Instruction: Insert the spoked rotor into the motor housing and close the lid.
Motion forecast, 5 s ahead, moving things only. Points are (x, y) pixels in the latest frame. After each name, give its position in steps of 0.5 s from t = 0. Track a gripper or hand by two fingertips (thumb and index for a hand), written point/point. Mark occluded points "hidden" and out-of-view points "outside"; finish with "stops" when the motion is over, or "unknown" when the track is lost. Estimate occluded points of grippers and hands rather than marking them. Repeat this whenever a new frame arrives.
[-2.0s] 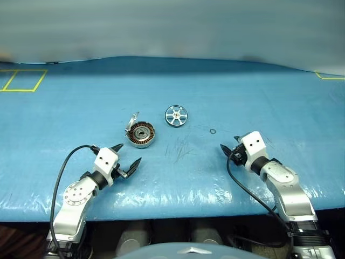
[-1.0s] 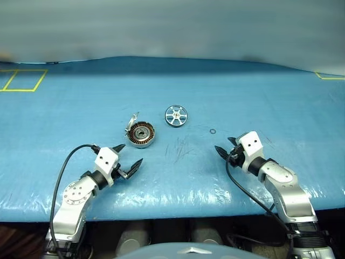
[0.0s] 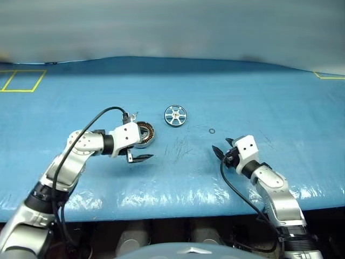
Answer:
motor housing with hinged lid: (140, 132) (135, 131) (134, 130) (134, 130) (135, 131) (133, 132) (131, 133) stops
left gripper: (148, 133)/(154, 155) (140, 127)/(137, 149) (141, 129)/(134, 150) (141, 130)/(131, 151) (142, 132)/(131, 152) (140, 132)/(129, 152) (139, 134)/(126, 154) (137, 134)/(123, 154) (136, 135)/(123, 154) stops
right gripper: (225, 139)/(212, 146) (220, 137)/(206, 144) (222, 133)/(209, 140) (222, 131)/(209, 137) (223, 132)/(209, 139) (222, 131)/(209, 138) (220, 130)/(207, 137) (219, 129)/(206, 137) stops

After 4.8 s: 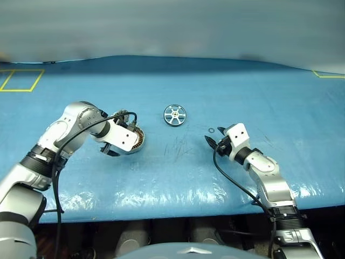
motor housing with hinged lid: (129, 133) (128, 133) (128, 133) (128, 133) (127, 133) (127, 134) (131, 134) (148, 132) (157, 141) (160, 149) (160, 151)
left gripper: (134, 136)/(121, 155) (134, 137)/(120, 157) (134, 137)/(120, 158) (133, 138)/(120, 159) (133, 139)/(119, 160) (134, 139)/(122, 158) (139, 137)/(129, 154) (155, 136)/(143, 150) (163, 144)/(151, 159) (164, 150)/(150, 169) (168, 154)/(157, 178)
right gripper: (217, 127)/(204, 135) (216, 127)/(204, 135) (215, 126)/(203, 134) (213, 126)/(201, 134) (211, 126)/(200, 135) (211, 126)/(199, 135) (212, 127)/(200, 135) (214, 137)/(202, 145) (220, 140)/(207, 148) (221, 138)/(208, 146) (217, 135)/(205, 142)

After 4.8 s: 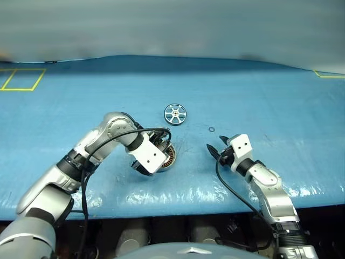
small black ring washer: (212, 131) (211, 130) (209, 130) (205, 123) (193, 124) (182, 137) (182, 137) (183, 138) (189, 142) (196, 146) (189, 151)
left gripper: (168, 152)/(153, 175) (169, 156)/(162, 182) (170, 159)/(170, 189) (165, 159)/(170, 188) (161, 157)/(167, 185) (160, 157)/(167, 185) (159, 159)/(167, 186) (158, 159)/(166, 186) (155, 158)/(165, 184) (153, 157)/(164, 182) (151, 158)/(163, 183)
right gripper: (219, 136)/(206, 144) (215, 133)/(204, 140) (212, 130)/(201, 135) (211, 128)/(200, 132) (212, 127)/(200, 131) (207, 128)/(196, 133) (195, 131)/(185, 138) (188, 134)/(179, 142) (193, 139)/(186, 145) (198, 144)/(193, 148) (190, 149)/(187, 153)
human hand: outside outside (342, 190)/(340, 185) (257, 139)/(255, 136) (208, 115)/(207, 113) (220, 108)/(219, 111) outside outside outside outside outside

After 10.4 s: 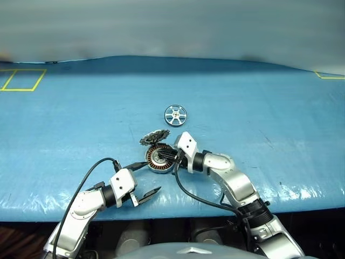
spoked rotor: (176, 116) (176, 116) (176, 116) (176, 116) (176, 116) (176, 116) (176, 116) (176, 116) (171, 116) (169, 116) (168, 118)
right gripper: (159, 151)/(157, 154) (157, 154)/(156, 156) (159, 154)/(158, 156) (158, 153)/(157, 155) (160, 154)/(158, 156) (161, 155)/(160, 157) (185, 131)/(181, 137) (175, 112)/(172, 119) (177, 114)/(174, 119) (175, 117)/(172, 122) (176, 119)/(174, 122)

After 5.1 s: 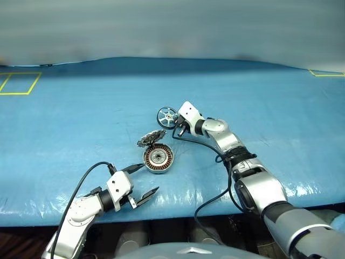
spoked rotor: (168, 118) (181, 133) (173, 148) (167, 151) (165, 152) (164, 152) (162, 153) stops
left gripper: (146, 164)/(159, 187) (148, 167)/(161, 191) (149, 170)/(162, 194) (150, 169)/(162, 193) (149, 169)/(162, 192) (150, 169)/(163, 192) (151, 168)/(165, 191) (153, 167)/(166, 191) (153, 167)/(166, 191) (151, 167)/(165, 190) (146, 169)/(160, 192)
right gripper: (176, 120)/(174, 122) (188, 135)/(186, 138) (181, 151)/(179, 154) (174, 153)/(172, 156) (173, 154)/(171, 157) (171, 153)/(169, 156) (169, 154)/(168, 157) (169, 153)/(166, 159) (171, 146)/(167, 162) (169, 140)/(166, 147) (174, 117)/(172, 118)

